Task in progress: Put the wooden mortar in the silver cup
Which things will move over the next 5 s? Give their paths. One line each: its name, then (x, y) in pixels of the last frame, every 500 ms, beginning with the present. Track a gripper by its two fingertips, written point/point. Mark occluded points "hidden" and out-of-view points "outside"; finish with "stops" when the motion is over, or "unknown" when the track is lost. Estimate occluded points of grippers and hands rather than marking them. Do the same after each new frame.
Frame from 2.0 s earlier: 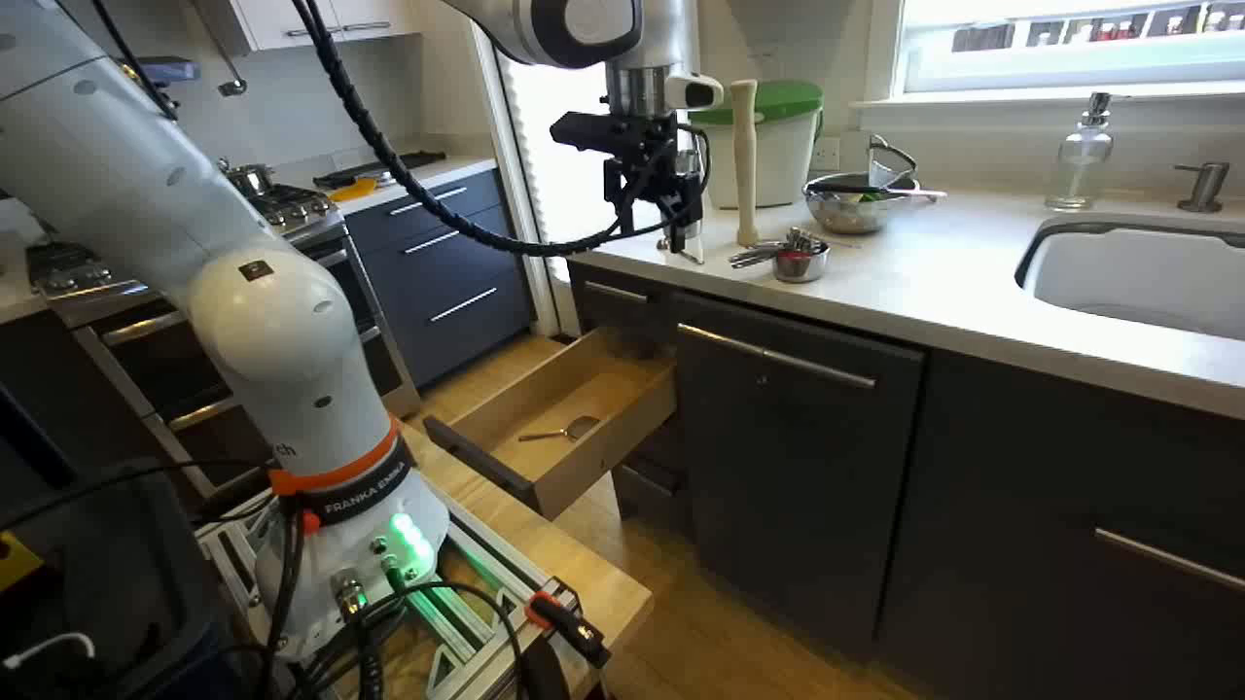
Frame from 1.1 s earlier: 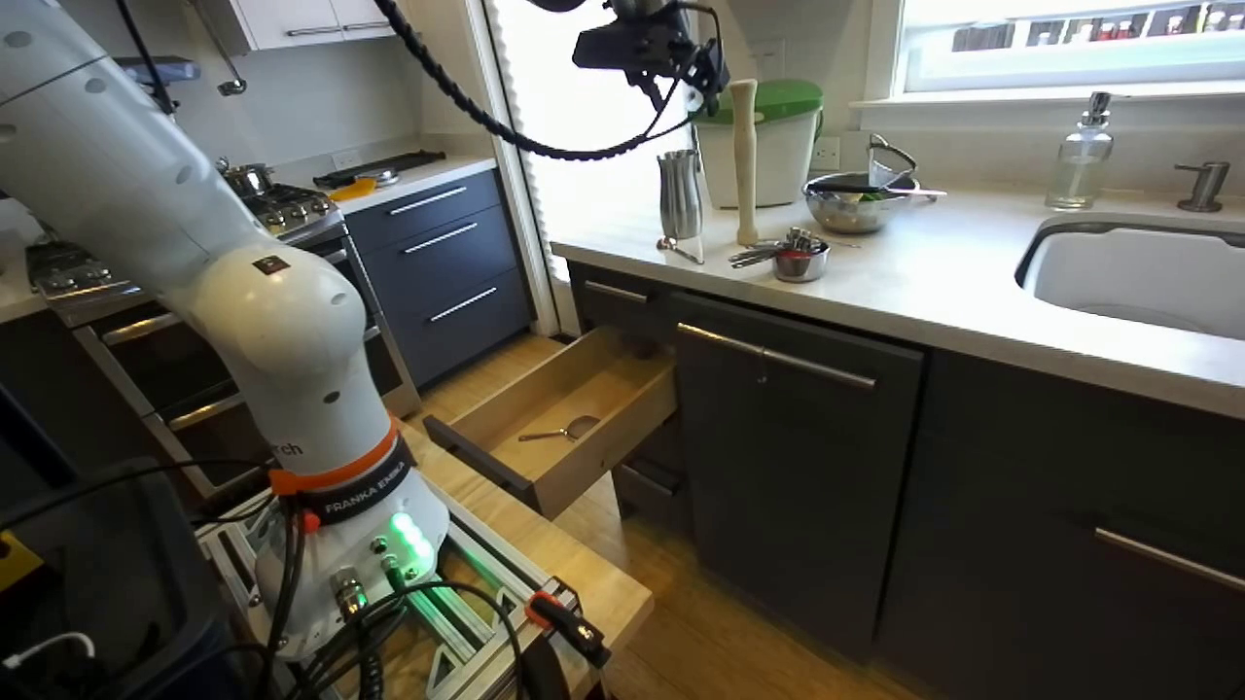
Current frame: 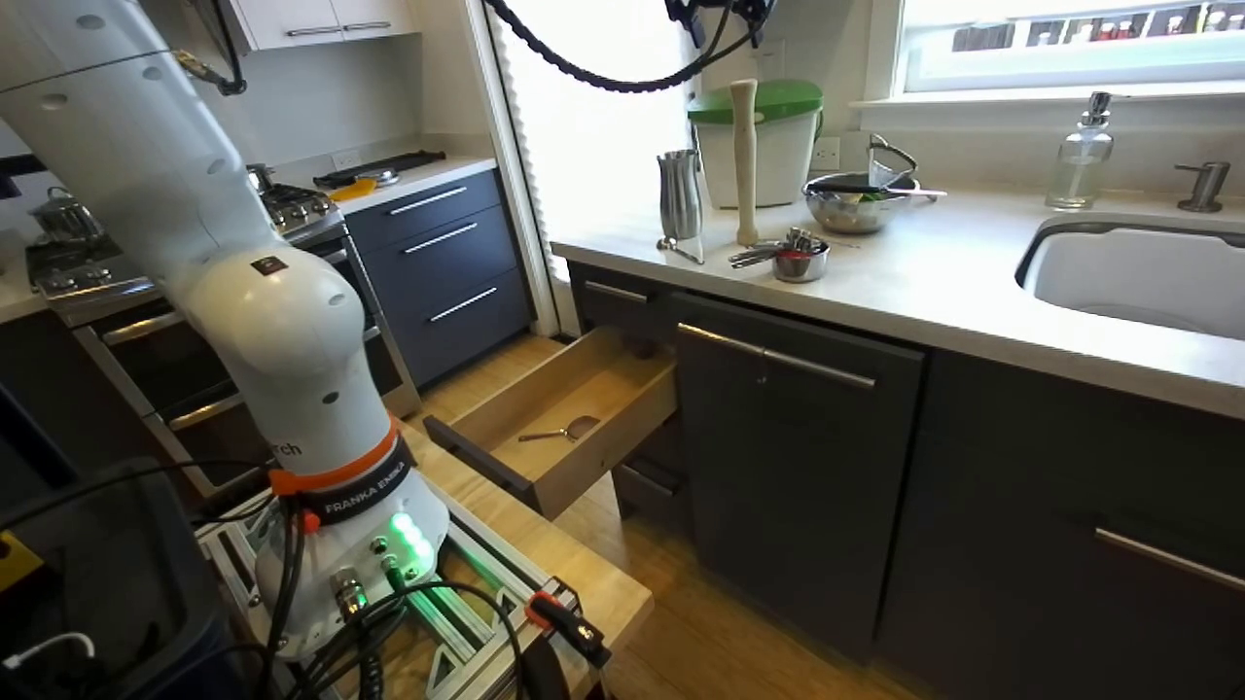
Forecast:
wooden pestle: (745, 163) (745, 163) (745, 163) (745, 163) (745, 163) (745, 163) (745, 163) (737, 158) (705, 110) (672, 47) (659, 50)
gripper: (758, 44)/(704, 46) (767, 59)/(716, 54) (765, 68)/(718, 56) (773, 81)/(729, 68) (771, 86)/(727, 77) (764, 93)/(720, 84) (756, 99)/(725, 92) (754, 98)/(731, 94) (712, 39)/(686, 34) outside outside

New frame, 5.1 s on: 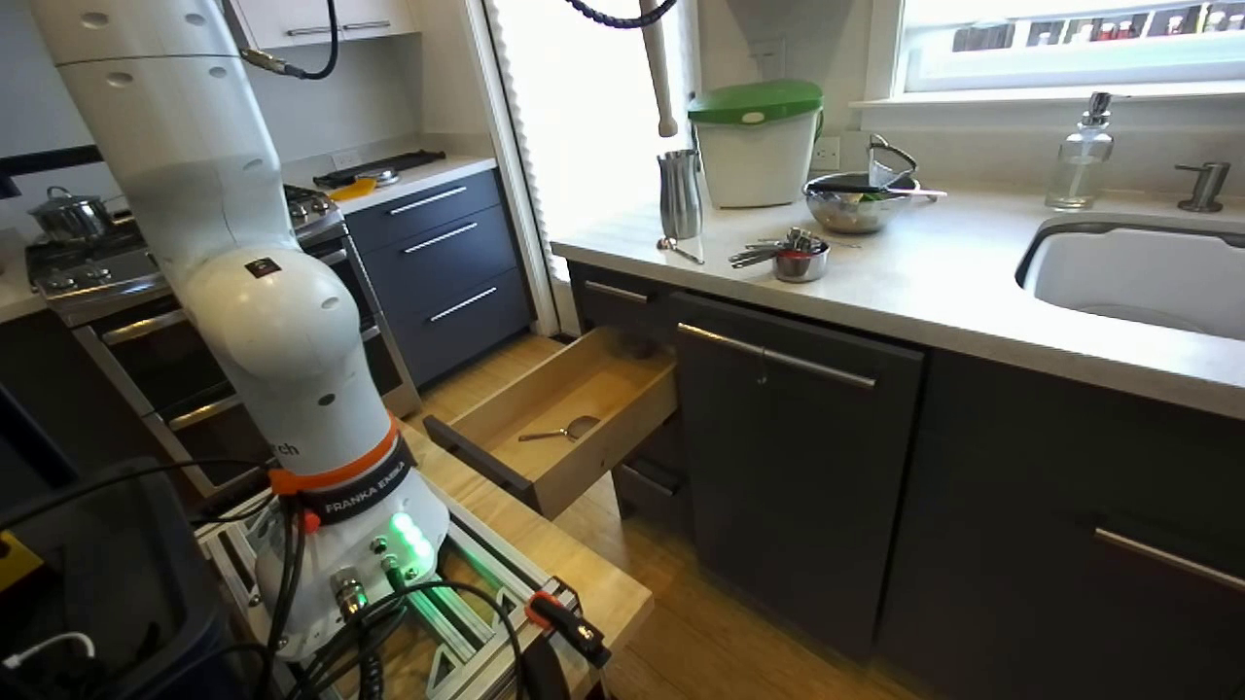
wooden pestle: (656, 51) (662, 57) (665, 60) (667, 72) (671, 83) (675, 94) (675, 108) (672, 125) (673, 140) (675, 152) (676, 160)
gripper: outside outside outside (665, 0)/outside (670, 6)/(643, 4) (679, 24)/(653, 20) (685, 37)/(660, 33) (678, 60)/(654, 54) (683, 73)/(659, 68) (682, 87)/(659, 81) (684, 96)/(660, 90)

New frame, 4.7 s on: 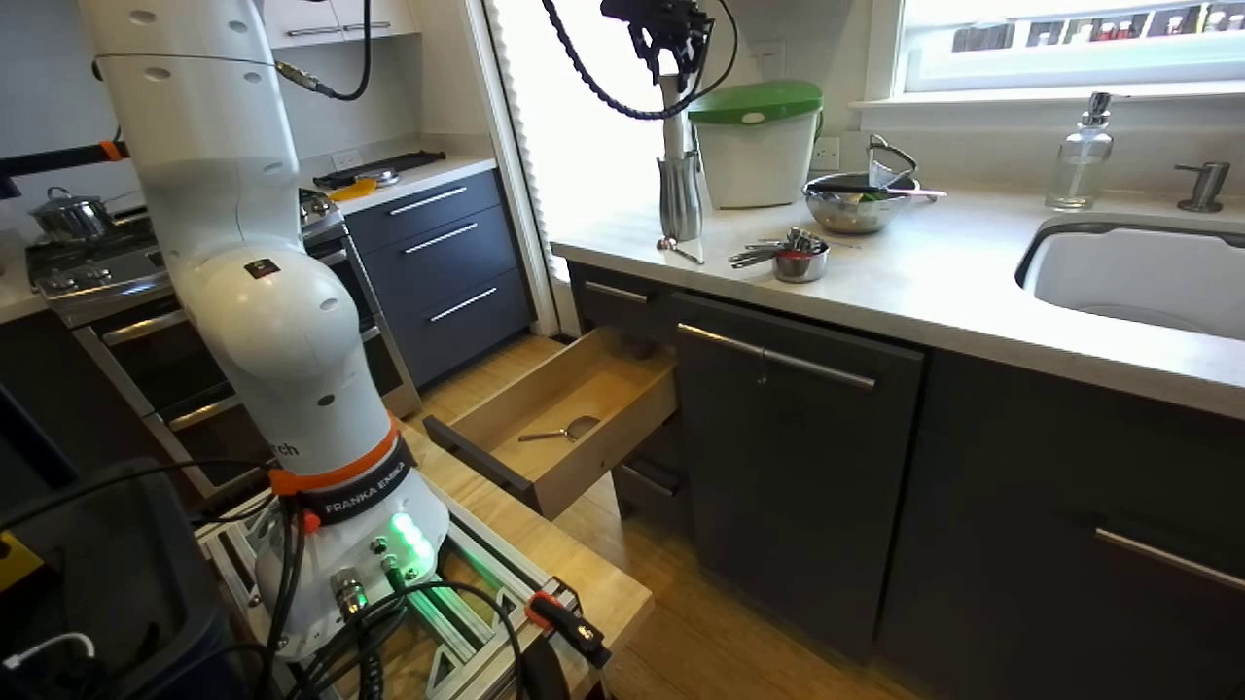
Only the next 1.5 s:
gripper: (683, 91)/(659, 85) (686, 98)/(659, 91) (691, 87)/(655, 79) (676, 25)/(625, 25)

